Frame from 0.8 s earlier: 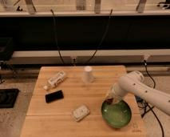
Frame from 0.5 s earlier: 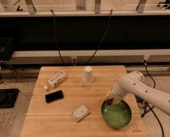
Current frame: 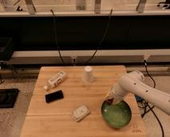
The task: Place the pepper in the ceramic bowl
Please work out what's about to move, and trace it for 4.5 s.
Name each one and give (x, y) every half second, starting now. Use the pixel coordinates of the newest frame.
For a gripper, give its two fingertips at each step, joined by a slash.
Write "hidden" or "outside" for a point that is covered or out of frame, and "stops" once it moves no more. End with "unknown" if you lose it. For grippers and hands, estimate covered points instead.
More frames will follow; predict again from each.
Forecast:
robot's right gripper: (109, 102)/(107, 101) (109, 102)/(107, 101) (110, 102)/(107, 101) (111, 103)/(106, 101) (112, 104)/(105, 100) (113, 104)/(105, 100) (115, 105)/(104, 99) (113, 104)/(106, 100) (114, 104)/(105, 100) (117, 106)/(103, 98)

